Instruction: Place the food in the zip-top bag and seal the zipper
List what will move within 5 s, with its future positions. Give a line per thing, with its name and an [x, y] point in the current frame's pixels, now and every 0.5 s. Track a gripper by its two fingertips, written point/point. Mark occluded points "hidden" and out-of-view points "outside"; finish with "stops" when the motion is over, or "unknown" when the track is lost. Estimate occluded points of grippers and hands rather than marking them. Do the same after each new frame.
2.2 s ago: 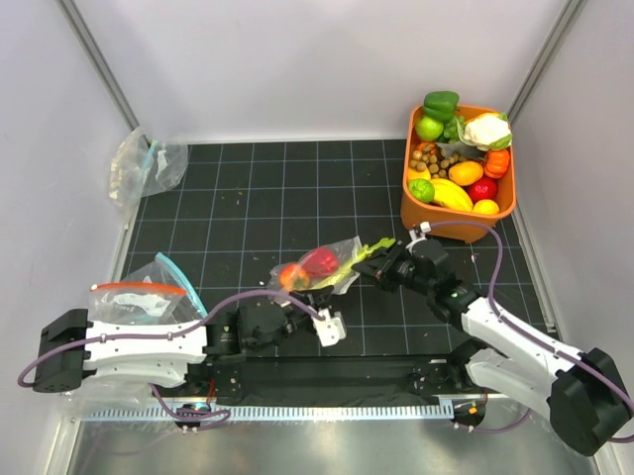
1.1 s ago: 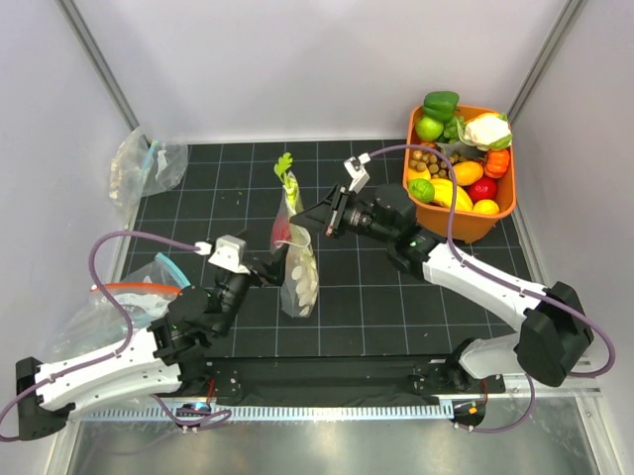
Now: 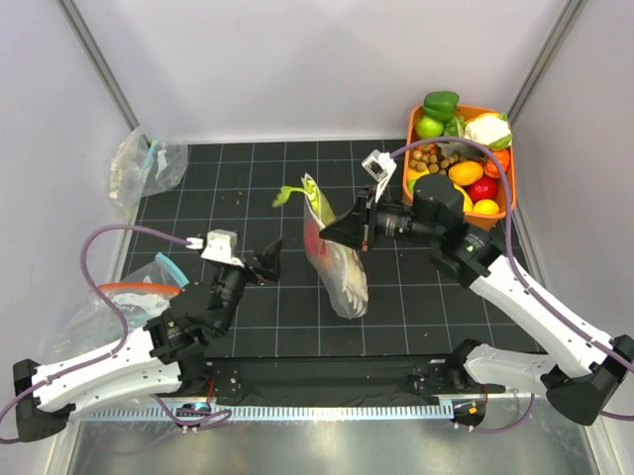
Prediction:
clear zip-top bag with white dots: [335, 253] [329, 297] [333, 296] [338, 299] [351, 346] [354, 342] [354, 337] [345, 304] [347, 308] [339, 306] [337, 306]
celery stalk: [329, 240] [321, 280] [319, 284] [322, 289] [338, 333] [324, 327] [332, 324] [325, 299] stops
red bell pepper: [317, 238] [302, 287] [303, 291] [310, 294] [318, 336] [313, 339] [317, 333] [307, 311] [309, 314] stops
orange tomato: [323, 257] [309, 312] [313, 308] [322, 308] [326, 363] [324, 349] [329, 346] [316, 314] [318, 318] [319, 321] [320, 324]
robot's left gripper: [240, 231]/[279, 237] [239, 232]/[276, 238] [234, 232]/[270, 233] [246, 240]/[275, 250] [292, 257]/[310, 285] [309, 274]/[314, 314] [323, 308]/[323, 311] [307, 283]/[307, 285] [309, 285]/[310, 286] [306, 284]/[307, 287] [291, 261]/[306, 290]
robot's right gripper: [321, 233]/[323, 231] [328, 263]/[330, 260] [330, 278]/[332, 274] [334, 283]/[334, 279] [341, 312]/[340, 308] [346, 329]/[345, 325] [340, 321]/[339, 317] [333, 310]/[332, 288] [330, 310]/[332, 277] [332, 287]/[333, 284] [332, 290]/[333, 286]

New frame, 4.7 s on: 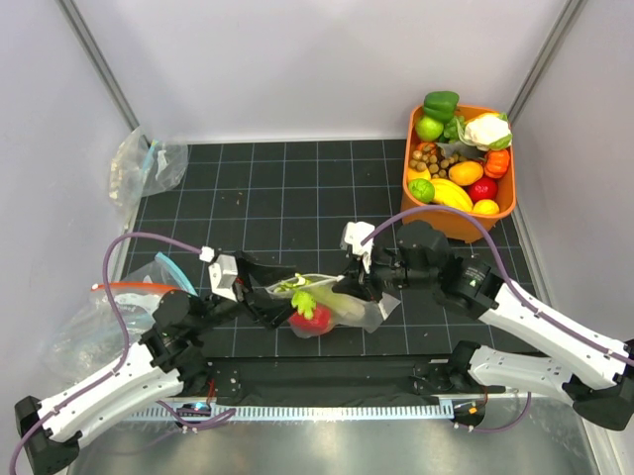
clear zip-top bag with white dots: [335, 305] [338, 307] [342, 310] [347, 317] [352, 325] [357, 318] [362, 323] [355, 323] [349, 315] [364, 327] [360, 332]
celery stalk: [329, 300] [325, 299] [330, 300] [341, 307] [349, 320] [353, 316] [359, 321] [352, 320] [345, 313] [366, 327] [358, 332]
red bell pepper: [311, 318] [308, 314] [310, 312] [314, 312] [318, 321] [325, 326] [332, 330] [321, 331] [316, 324] [331, 329] [325, 334]
orange tomato: [320, 323] [320, 324] [325, 325] [328, 327] [335, 335] [345, 332] [353, 336] [339, 339] [333, 329] [351, 340] [343, 345]
robot's left gripper: [298, 268]/[308, 296] [286, 262]/[296, 279] [301, 271]/[301, 271] [319, 273]/[319, 273] [327, 288]/[327, 288] [329, 303]/[329, 303] [334, 303]/[334, 305] [324, 290]/[332, 309] [325, 298]/[325, 298] [335, 302]/[336, 303] [336, 310]/[336, 310]
robot's right gripper: [333, 287]/[333, 284] [331, 290]/[332, 287] [331, 290]/[332, 287] [330, 295]/[330, 292] [330, 301]/[330, 298] [335, 301]/[335, 298] [335, 305]/[335, 302] [329, 303]/[329, 300] [329, 301]/[329, 297] [334, 303]/[334, 299] [328, 312]/[328, 295]

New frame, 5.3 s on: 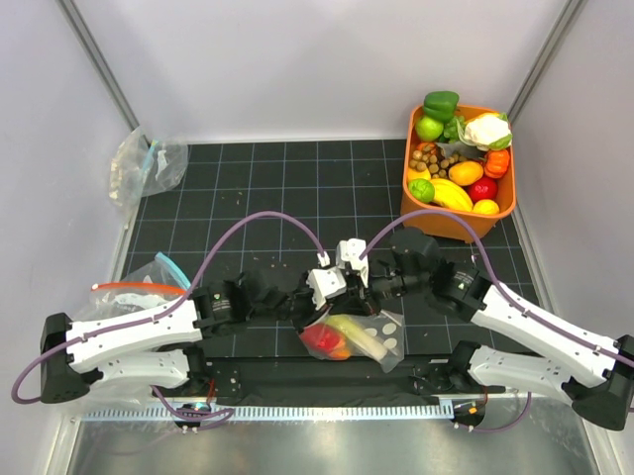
clear zip-top bag with white dots: [357, 335] [357, 335] [352, 321] [343, 318] [342, 320] [342, 322] [340, 324] [336, 326] [333, 327] [329, 324] [322, 316]
celery stalk: [353, 334] [353, 334] [350, 317] [332, 311] [333, 314] [334, 318] [332, 320] [327, 322] [323, 323] [319, 320] [308, 314]
red bell pepper: [321, 336] [320, 337] [322, 330] [314, 330] [313, 331] [312, 332] [314, 335] [316, 339] [318, 341] [316, 338] [307, 329]
orange tomato: [338, 348] [338, 347] [334, 331] [324, 331] [327, 336] [330, 341] [332, 343] [334, 342] [335, 341] [333, 338] [324, 327]
robot's left gripper: [333, 312]/[333, 312] [332, 312]/[332, 313] [328, 303]/[332, 313] [318, 292]/[328, 316] [311, 287]/[324, 313] [311, 271]/[326, 292] [259, 271]/[275, 287] [288, 276]/[311, 298] [307, 274]/[326, 302] [318, 277]/[337, 310] [319, 294]/[319, 294]
robot's right gripper: [328, 310]/[328, 307] [328, 311]/[328, 307] [335, 306]/[335, 302] [333, 303]/[333, 299] [332, 299]/[332, 295] [332, 301]/[332, 297] [332, 299]/[332, 295] [332, 298]/[332, 295] [331, 300]/[332, 296] [330, 301]/[330, 297] [329, 308]/[330, 292]

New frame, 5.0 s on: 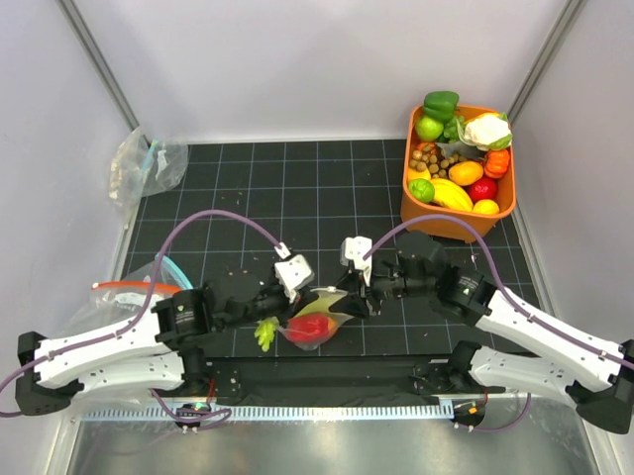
clear zip-top bag with white dots: [322, 316] [326, 321] [328, 325] [325, 326] [324, 325] [323, 319] [324, 304] [328, 299] [346, 280] [366, 253] [373, 255]
celery stalk: [308, 314] [310, 319] [309, 321] [308, 322] [307, 321] [308, 315] [309, 298] [311, 294] [332, 274] [354, 244] [361, 247]
red bell pepper: [307, 329] [307, 336] [303, 337] [303, 340] [302, 339] [303, 334] [305, 318] [308, 312] [333, 292] [351, 262] [363, 271]
orange tomato: [324, 327] [327, 337] [323, 340] [322, 341] [322, 340] [322, 335] [322, 319] [326, 315] [352, 295] [369, 271] [381, 276]
robot's left gripper: [319, 294]/[319, 294] [314, 291]/[317, 296] [331, 284]/[340, 304] [333, 288]/[339, 302] [332, 284]/[339, 301] [319, 288]/[320, 290] [305, 281]/[306, 282] [294, 276]/[295, 278] [267, 260]/[295, 286] [281, 266]/[311, 290] [292, 267]/[320, 292]
robot's right gripper: [329, 308]/[330, 292] [331, 300]/[331, 300] [331, 304]/[331, 304] [331, 304]/[331, 304] [331, 305]/[331, 305] [330, 296]/[330, 296] [338, 281]/[338, 281] [341, 274]/[341, 274] [363, 253]/[363, 253] [384, 238]/[384, 238] [401, 226]/[401, 226]

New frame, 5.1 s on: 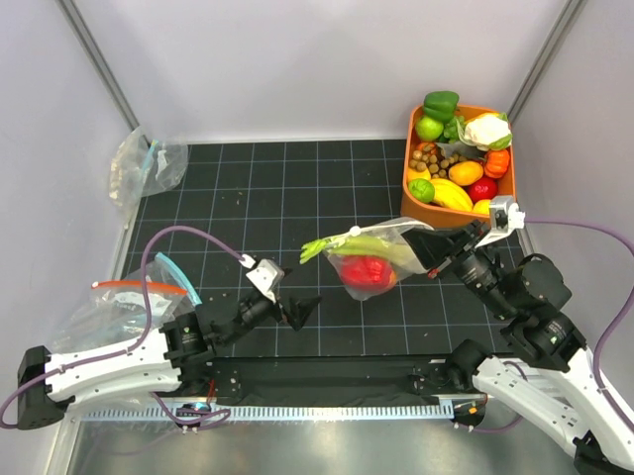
clear zip-top bag with white dots: [374, 255] [367, 258] [358, 258] [352, 253] [347, 248] [337, 256] [339, 257] [342, 260] [349, 277] [338, 280] [341, 289]
celery stalk: [363, 247] [355, 251] [347, 253] [344, 243] [341, 233] [334, 247] [338, 246] [342, 244] [342, 268] [336, 273] [334, 284]
red bell pepper: [365, 272] [353, 277] [348, 278] [337, 267] [326, 257] [323, 261] [321, 268] [324, 267] [348, 290] [325, 295] [339, 304]
orange tomato: [383, 277] [371, 278] [365, 278] [341, 281] [318, 285] [313, 295] [313, 293] [322, 288] [374, 292] [349, 295] [362, 293]
robot's left gripper: [294, 268]/[321, 294] [315, 280]/[333, 314] [329, 284]/[346, 319] [336, 291]/[336, 291] [302, 267]/[302, 267] [293, 272]/[293, 272] [292, 273]/[292, 273] [282, 263]/[285, 265] [268, 256]/[297, 272] [286, 261]/[311, 284] [307, 272]/[327, 300]
robot's right gripper: [400, 226]/[400, 226] [389, 227]/[389, 227] [379, 225]/[379, 225] [368, 228]/[368, 228] [383, 231]/[383, 231] [374, 244]/[374, 244] [372, 246]/[372, 246] [377, 247]/[377, 247] [364, 253]/[364, 253] [360, 257]/[360, 257] [353, 262]/[353, 262]

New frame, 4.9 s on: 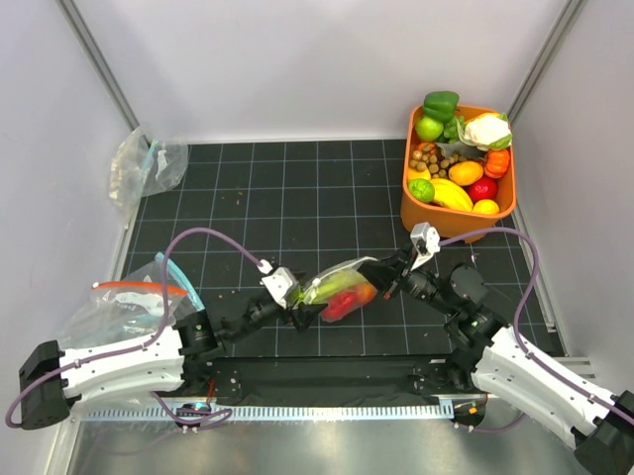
clear zip-top bag with white dots: [342, 288] [338, 294] [336, 293] [333, 291] [337, 291] [341, 298] [345, 317] [346, 323] [350, 319] stops
celery stalk: [334, 284] [332, 285] [331, 282] [330, 278] [330, 282] [331, 291] [340, 308] [339, 313] [338, 310] [343, 307] [343, 306]
red bell pepper: [340, 303] [329, 311] [324, 308] [318, 302] [323, 308] [320, 317] [323, 332] [322, 336] [320, 332] [318, 322] [318, 321]
orange tomato: [363, 292] [354, 304] [349, 306] [341, 303] [348, 307] [343, 316] [345, 336] [344, 341] [345, 339] [344, 331] [344, 332]
robot's left gripper: [307, 273]/[328, 300] [314, 280]/[322, 293] [310, 274]/[314, 278] [312, 269]/[316, 273] [314, 279]/[317, 283] [318, 289]/[320, 294] [328, 304]/[329, 310] [327, 307]/[328, 312] [309, 281]/[320, 313] [281, 248]/[304, 276] [320, 262]/[334, 289]
robot's right gripper: [353, 263]/[353, 263] [350, 263]/[350, 263] [349, 263]/[349, 263] [356, 261]/[356, 260] [349, 276]/[356, 258] [365, 281]/[380, 248] [350, 290]/[357, 262] [344, 297]/[345, 284] [345, 292]/[345, 292] stops

